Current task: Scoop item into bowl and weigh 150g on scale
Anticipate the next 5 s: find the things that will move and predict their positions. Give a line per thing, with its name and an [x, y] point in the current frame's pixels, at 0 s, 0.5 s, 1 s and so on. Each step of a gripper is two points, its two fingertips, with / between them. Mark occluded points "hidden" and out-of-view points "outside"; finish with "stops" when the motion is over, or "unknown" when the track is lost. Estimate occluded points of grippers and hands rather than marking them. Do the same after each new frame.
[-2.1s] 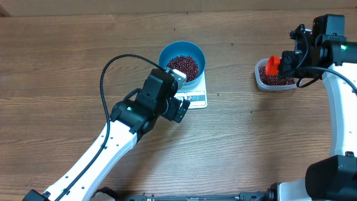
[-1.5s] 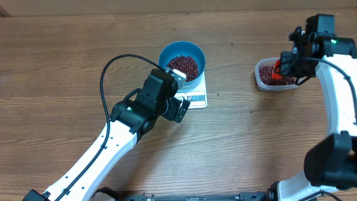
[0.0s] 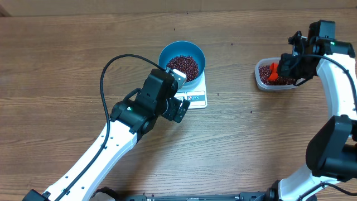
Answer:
orange scoop with blue handle: [277, 71] [277, 71] [282, 68] [271, 60] [232, 56] [221, 55] [211, 54] [207, 50] [207, 50] [207, 52] [204, 53]
robot's right gripper: [280, 72]/[280, 72] [284, 74]/[284, 74] [294, 75]/[294, 75] [286, 66]/[286, 66] [242, 61]/[242, 61] [221, 63]/[221, 63] [220, 59]/[220, 59] [220, 54]/[220, 54] [219, 55]/[219, 55] [218, 56]/[218, 56] [216, 57]/[216, 57]

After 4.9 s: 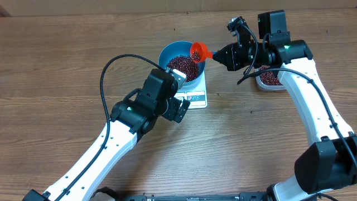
orange scoop with blue handle: [204, 53] [204, 53] [204, 53] [207, 51] [211, 48] [240, 52] [275, 58] [302, 63] [301, 65] [301, 64] [284, 66]
robot's right gripper: [216, 57]/[216, 57] [216, 57]/[216, 57] [216, 57]/[216, 57] [216, 57]/[216, 57] [223, 53]/[223, 53] [282, 50]/[282, 50] [318, 66]/[318, 66] [308, 70]/[308, 70] [303, 71]/[303, 71] [306, 70]/[306, 70] [286, 71]/[286, 71]

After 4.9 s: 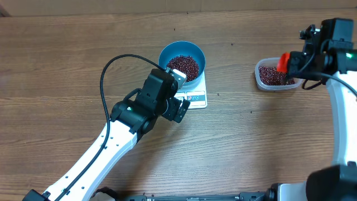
orange scoop with blue handle: [287, 64] [274, 75] [272, 79] [274, 80] [275, 81] stops
robot's right gripper: [290, 68]/[290, 68] [274, 75]/[286, 80] [275, 83]/[290, 90] [272, 87]/[297, 96] [272, 89]/[302, 94] [282, 83]/[316, 85] stops

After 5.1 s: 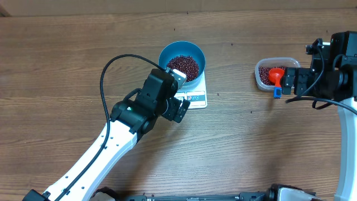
robot's left gripper: [159, 88]/[185, 103] [157, 94]/[183, 106] [169, 106]/[194, 109] [164, 111]/[189, 110] [164, 111]/[189, 109] [164, 111]/[190, 109] [164, 111]/[190, 109] [164, 111]/[190, 109] [164, 111]/[190, 109] [164, 111]/[190, 109] [143, 104]/[171, 103]

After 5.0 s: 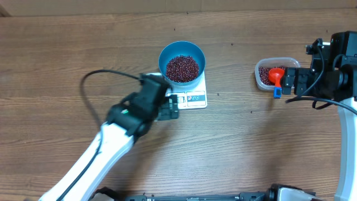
robot's left gripper: [143, 104]/[171, 103] [106, 120]/[138, 116] [100, 136]/[131, 131] [99, 128]/[130, 126] [92, 132]/[124, 130] [95, 134]/[125, 131] [107, 126]/[136, 126] [120, 121]/[148, 126] [121, 120]/[149, 127] [115, 119]/[144, 123] [104, 118]/[135, 119]

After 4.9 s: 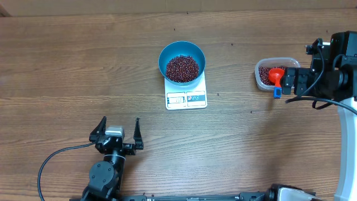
robot's left gripper: [107, 118]/[137, 120] [99, 116]/[131, 116] [75, 122]/[107, 115] [86, 116]/[118, 115] [101, 119]/[131, 123] [101, 119]/[131, 123] [100, 118]/[130, 121] [97, 113]/[129, 116] [100, 116]/[130, 119] stops

